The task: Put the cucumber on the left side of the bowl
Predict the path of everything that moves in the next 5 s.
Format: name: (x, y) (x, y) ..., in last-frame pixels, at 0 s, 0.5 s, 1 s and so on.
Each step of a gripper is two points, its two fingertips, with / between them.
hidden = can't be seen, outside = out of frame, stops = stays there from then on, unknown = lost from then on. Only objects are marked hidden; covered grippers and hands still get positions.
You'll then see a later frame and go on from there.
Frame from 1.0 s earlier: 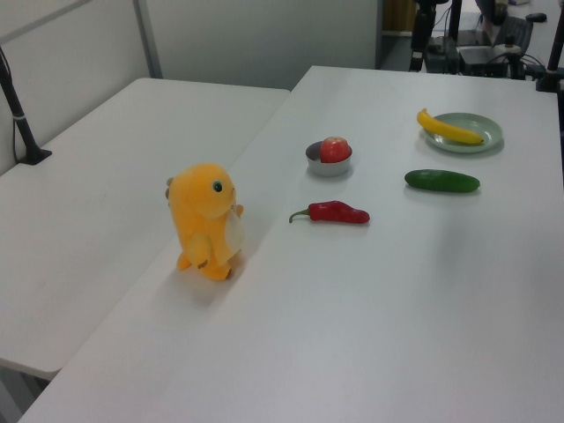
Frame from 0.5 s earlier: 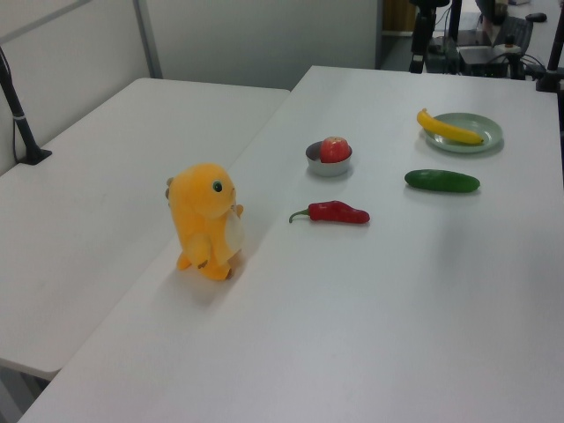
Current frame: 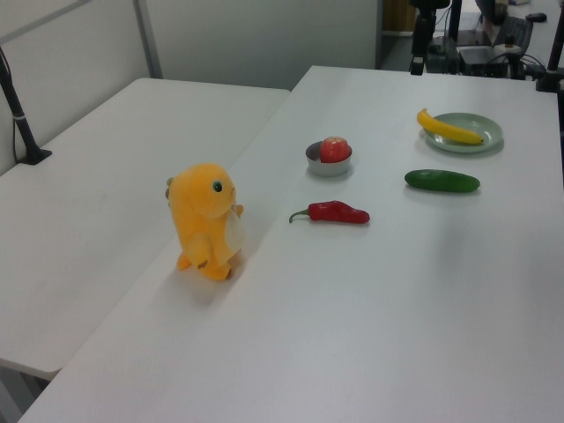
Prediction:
green cucumber: (442, 181) (442, 181) (442, 181) (442, 181) (442, 181) (442, 181) (442, 181) (442, 181) (442, 178) (442, 177) (409, 149)
gripper: (421, 61)/(416, 75) (422, 65)/(417, 80) (424, 76)/(418, 90) (420, 90)/(413, 105) (427, 114)/(421, 132) (433, 141)/(428, 161) (438, 155)/(434, 177) (442, 163)/(440, 185) (444, 174)/(442, 188) (443, 175)/(442, 187) (411, 147)/(409, 158)

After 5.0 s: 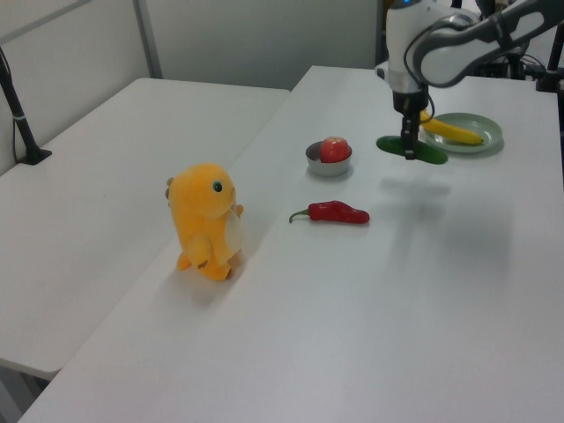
green cucumber: (412, 150) (368, 140) (338, 151) (320, 161) (317, 165) (304, 182) stops
gripper: (414, 149)/(411, 160) (371, 132)/(368, 143) (340, 151)/(336, 162) (322, 160)/(318, 170) (320, 164)/(315, 175) (322, 155)/(313, 174) (318, 127)/(308, 145) (352, 86)/(341, 103) (407, 57)/(392, 71) (435, 57)/(422, 70) (435, 57)/(422, 69)

